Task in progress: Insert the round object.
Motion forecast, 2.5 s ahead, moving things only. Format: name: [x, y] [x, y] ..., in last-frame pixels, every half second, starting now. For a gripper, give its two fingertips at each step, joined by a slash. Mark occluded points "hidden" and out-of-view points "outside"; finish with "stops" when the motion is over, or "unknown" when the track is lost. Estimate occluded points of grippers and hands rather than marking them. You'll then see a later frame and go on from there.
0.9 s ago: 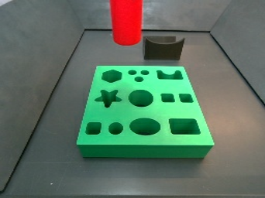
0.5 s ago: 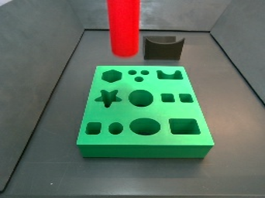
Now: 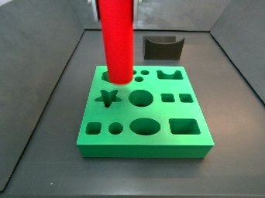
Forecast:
red cylinder: [118, 37] [124, 55] [135, 60] [137, 61] [141, 61] [146, 73]
gripper: [128, 21]/[105, 21] [135, 43]/[112, 42] [145, 50]/[123, 48] [148, 51]/[126, 48] [151, 50]/[130, 47] [157, 63]/[137, 60]

